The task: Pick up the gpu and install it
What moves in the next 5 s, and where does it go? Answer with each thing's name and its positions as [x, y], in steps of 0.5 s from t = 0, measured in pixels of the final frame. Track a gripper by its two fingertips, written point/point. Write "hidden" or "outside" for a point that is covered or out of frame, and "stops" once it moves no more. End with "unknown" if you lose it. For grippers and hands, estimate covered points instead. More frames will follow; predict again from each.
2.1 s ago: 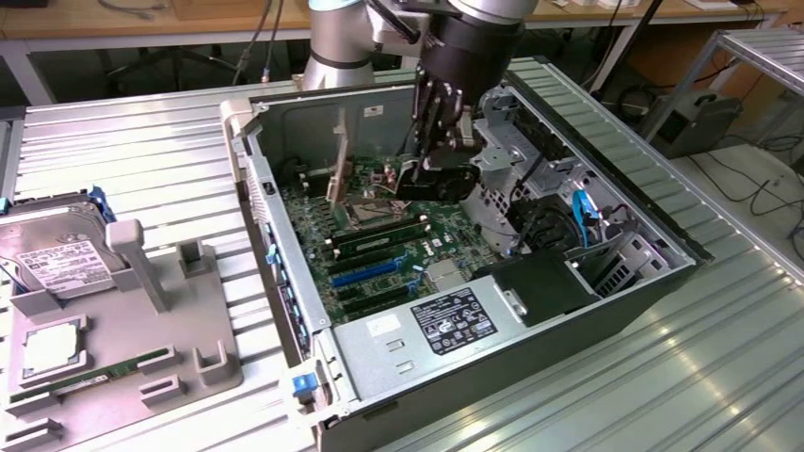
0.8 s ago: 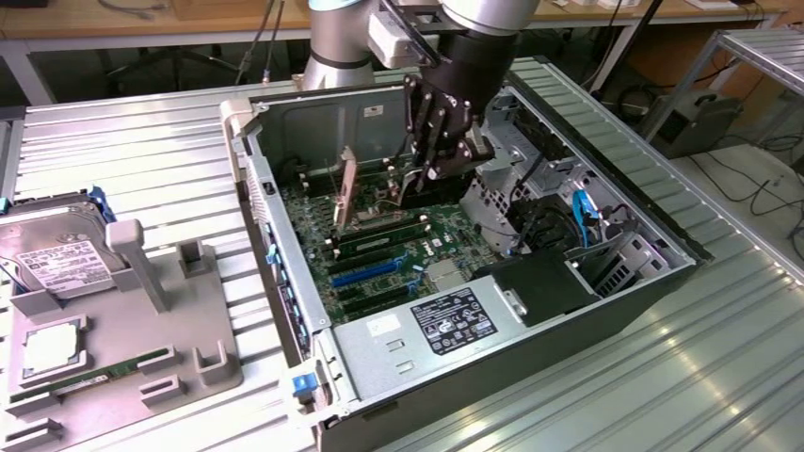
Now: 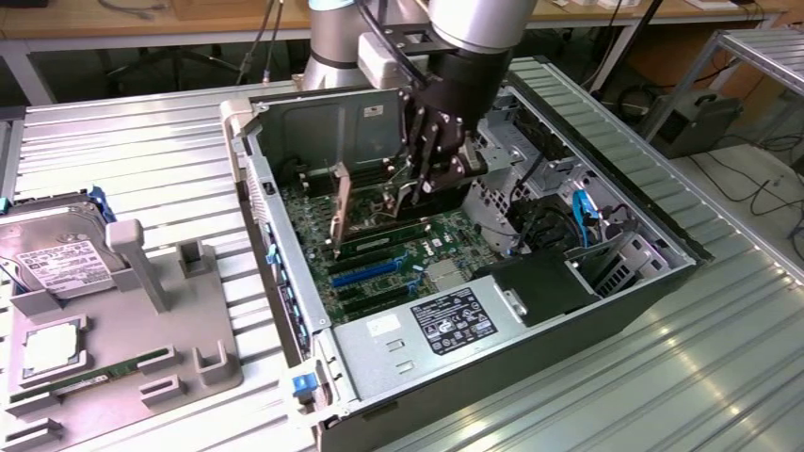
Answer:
graphics card with black cooler: [401, 203] [390, 212] [381, 219] [373, 224] [370, 229] [367, 234] [366, 238] [366, 243] [366, 246] [365, 249] [364, 254]
black robot gripper: [418, 195]/[416, 187] [406, 204]/[403, 197] [395, 212]/[392, 204] [386, 217]/[384, 210] [382, 223]/[379, 216] [378, 230]/[376, 222] [378, 234]/[375, 227] [377, 239]/[374, 231] [377, 242]/[374, 234] [376, 246]/[374, 239] [374, 252]/[372, 245]

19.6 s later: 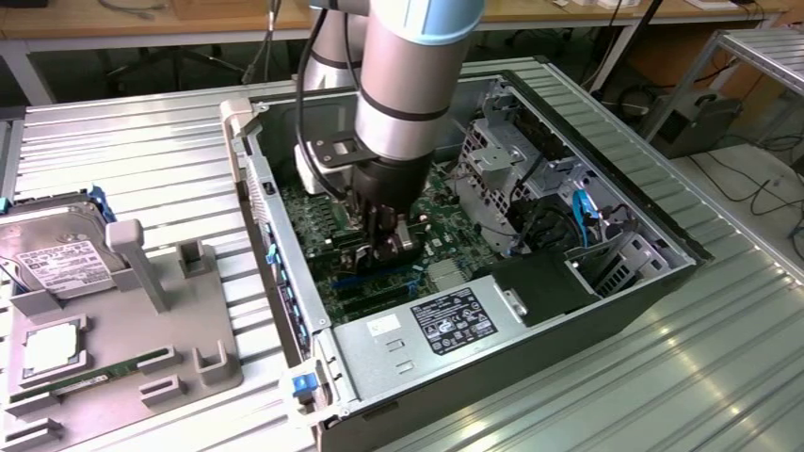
black robot gripper: [373, 256]/[371, 249] [371, 256]/[369, 249] [371, 257]/[368, 250] [371, 259]/[368, 251] [371, 260]/[368, 252] [372, 261]/[367, 248] [371, 253]/[366, 237] [370, 245]/[365, 228] [366, 245]/[362, 232] [362, 245]/[359, 236] [356, 245]/[354, 238]

